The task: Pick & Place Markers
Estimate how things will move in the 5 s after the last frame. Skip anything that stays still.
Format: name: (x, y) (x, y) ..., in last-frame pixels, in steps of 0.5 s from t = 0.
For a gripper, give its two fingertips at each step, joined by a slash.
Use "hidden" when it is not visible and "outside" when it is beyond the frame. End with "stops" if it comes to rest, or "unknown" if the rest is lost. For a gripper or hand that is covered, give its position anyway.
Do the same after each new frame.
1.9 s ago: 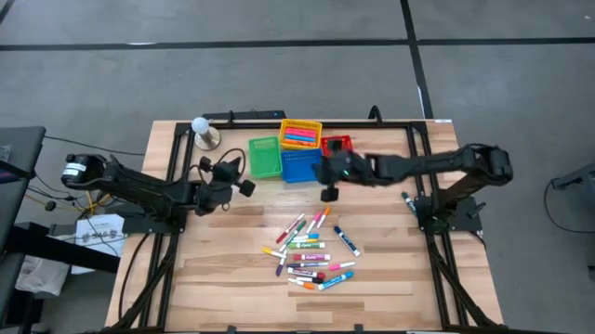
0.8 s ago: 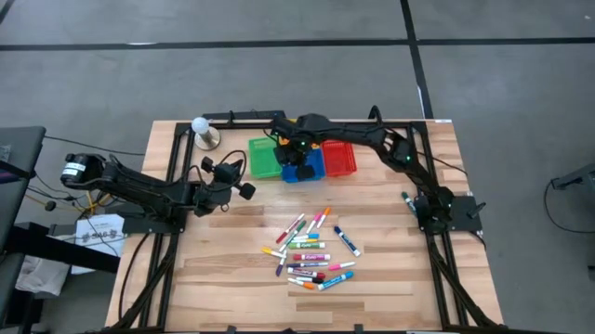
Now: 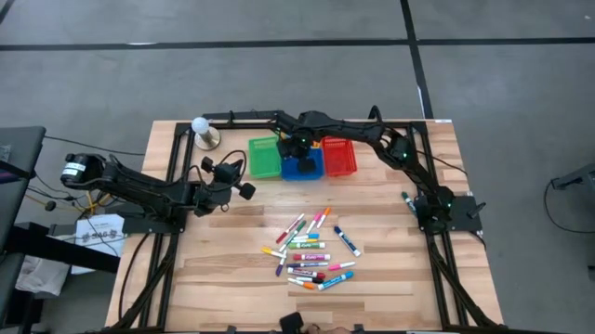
robot's left gripper: (243, 160)/(243, 160) (243, 160)/(243, 160) (244, 165)/(244, 166) (260, 191)/(260, 191) (275, 216)/(275, 216) (276, 226)/(277, 226) (279, 226)/(279, 231) stops
robot's right gripper: (296, 155)/(296, 155) (295, 153)/(295, 153) (287, 138)/(287, 138) (329, 158)/(329, 158) (345, 206)/(345, 206) (342, 230)/(345, 226) (340, 231)/(344, 225) (340, 240)/(344, 234) (342, 242)/(346, 236) (341, 240)/(343, 237) (343, 219)/(345, 215)

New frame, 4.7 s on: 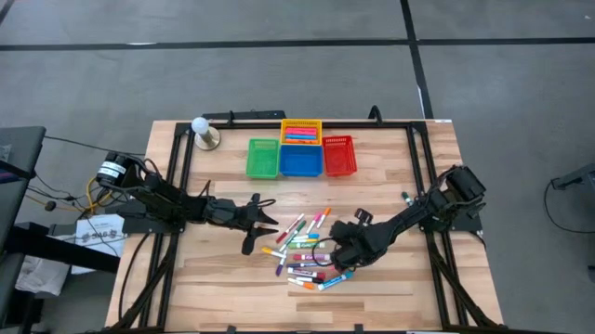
dark blue marker: hidden hidden hidden (345, 145) (345, 151) (345, 156) hidden (347, 157) stops
robot's right gripper: (342, 234)/(343, 231) (338, 198)/(340, 195) (336, 153)/(339, 150) (334, 145)/(337, 142) (333, 149)/(336, 146) (334, 150)/(337, 146) (365, 161)/(368, 156) (388, 171)/(392, 168) (398, 195)/(402, 192) (400, 200)/(403, 196) (403, 198)/(406, 194)

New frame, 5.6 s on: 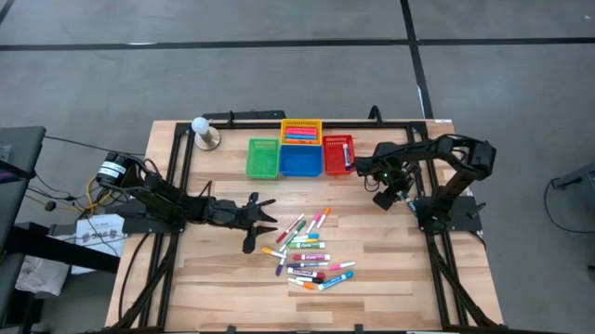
teal green marker: (410, 204) (410, 204) (410, 204) (407, 202) (400, 198) (394, 193) (383, 184) (364, 169) (348, 157) (342, 150) (338, 143)
robot's left gripper: (278, 223)/(278, 229) (278, 223)/(278, 229) (278, 223)/(278, 229) (278, 223)/(278, 229) (278, 223)/(278, 229) (278, 223)/(278, 229) (278, 223)/(278, 229) (278, 223)/(278, 229) (278, 223)/(278, 229) (277, 206)/(278, 212) (277, 209)/(278, 214)
robot's right gripper: (400, 200)/(407, 193) (402, 200)/(408, 194) (406, 204)/(412, 198) (405, 205)/(407, 203) (393, 199)/(396, 196) (388, 192)/(390, 190) (375, 178)/(377, 176) (353, 161)/(355, 159) (338, 152)/(340, 149) (333, 139)/(335, 136) (332, 135)/(334, 133)

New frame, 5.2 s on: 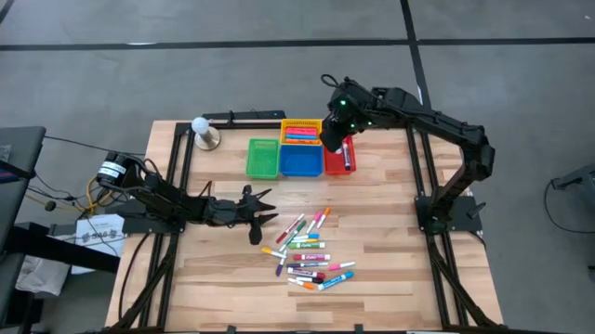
teal green marker: (337, 140) (337, 145) (337, 150) (338, 154) stops
robot's right gripper: (329, 131)/(331, 129) (329, 137)/(332, 135) (330, 146)/(333, 144) (330, 148)/(334, 145) (331, 150)/(336, 144) (339, 159)/(342, 154) (334, 170)/(337, 163) (333, 223)/(332, 213) (339, 272)/(338, 261) (335, 278)/(334, 269) (339, 286)/(337, 277)

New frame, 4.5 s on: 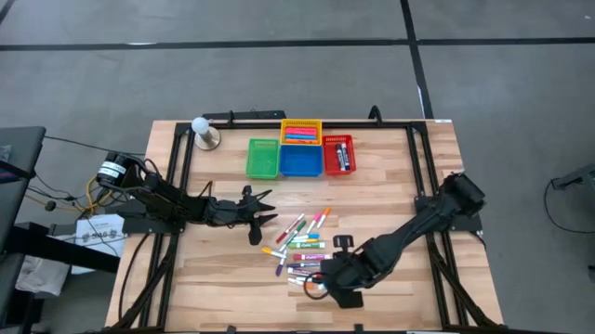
robot's right gripper: (335, 278)/(334, 269) (339, 286)/(337, 277) (337, 286)/(335, 278) (330, 289)/(329, 280) (333, 288)/(332, 280) (343, 286)/(342, 277) (343, 284)/(342, 279) (343, 285)/(343, 280) (345, 288)/(344, 284) (333, 285)/(333, 280) (314, 236)/(315, 232)

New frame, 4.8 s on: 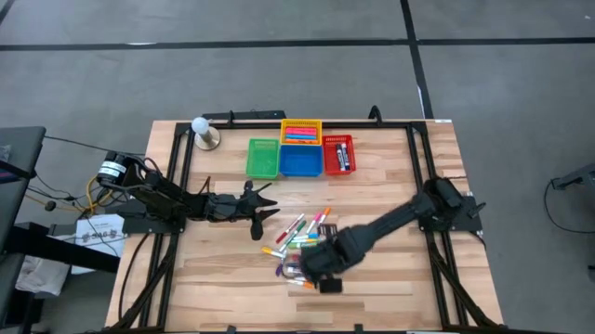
light blue marker: hidden (327, 184) (330, 164) (334, 139) (337, 145) (339, 151) (337, 155) (334, 157) (330, 157) stops
robot's left gripper: (279, 204)/(280, 210) (279, 211)/(280, 216) (277, 224)/(277, 230) (274, 233)/(274, 239) stops
robot's right gripper: (321, 262)/(320, 258) (321, 204)/(322, 200) (335, 156)/(337, 153) (333, 141)/(336, 139) (333, 149)/(336, 146) (344, 157)/(346, 154) (338, 154)/(342, 150) (337, 156)/(344, 148) (336, 148)/(343, 140) (346, 169)/(352, 160) (346, 221)/(347, 210)

